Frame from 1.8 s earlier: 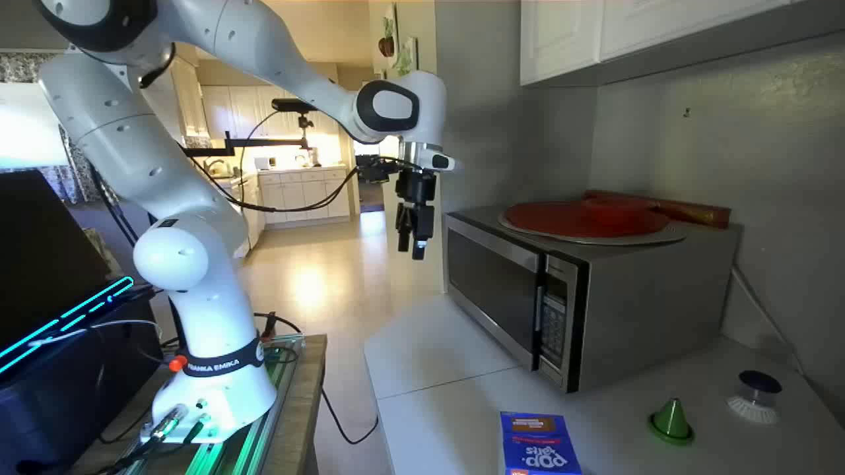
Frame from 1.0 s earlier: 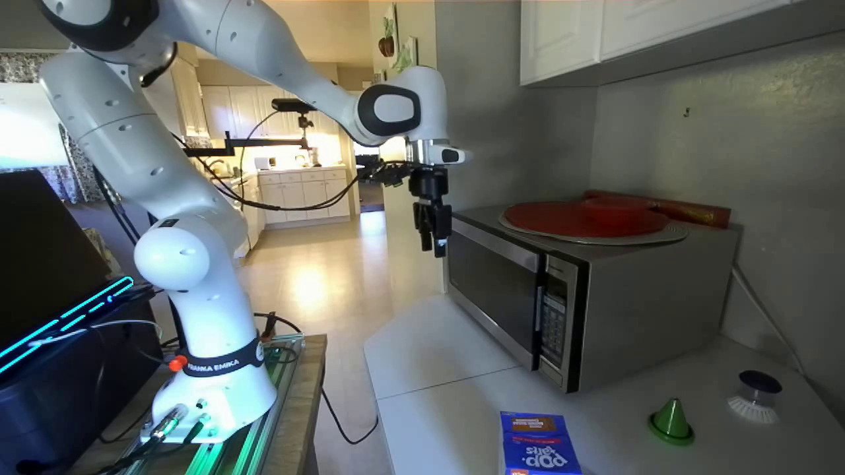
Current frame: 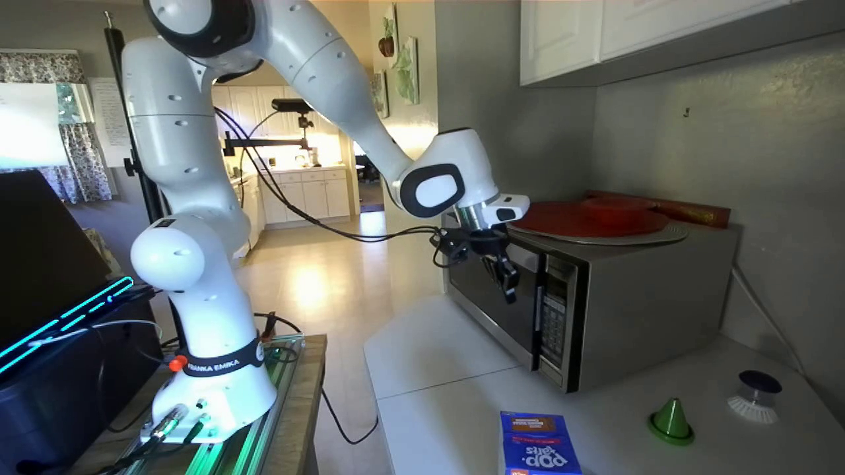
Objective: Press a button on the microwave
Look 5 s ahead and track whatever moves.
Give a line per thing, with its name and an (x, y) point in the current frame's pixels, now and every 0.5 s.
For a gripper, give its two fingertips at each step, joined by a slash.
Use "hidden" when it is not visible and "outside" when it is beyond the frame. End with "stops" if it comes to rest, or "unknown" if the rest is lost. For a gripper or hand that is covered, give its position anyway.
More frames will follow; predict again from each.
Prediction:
gripper: (512, 302)/(512, 302) (539, 330)/(539, 330) (539, 332)/(539, 332) (533, 355)/(533, 355) (535, 353)/(535, 352) (532, 350)/(532, 350) (528, 341)/(527, 341) (535, 345)/(534, 345) (539, 349)/(539, 348) stops

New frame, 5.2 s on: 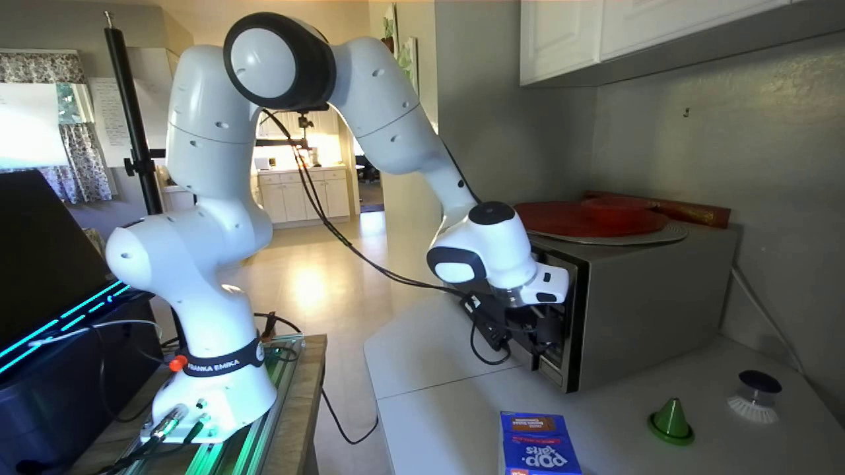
gripper: (540, 353)/(540, 353) (540, 342)/(540, 342) (541, 347)/(541, 347) (539, 343)/(539, 342) (536, 345)/(536, 345) (537, 343)/(537, 343) (542, 345)/(542, 344) (542, 343)/(542, 343) (542, 339)/(542, 339) (537, 351)/(537, 351) (513, 367)/(513, 367)

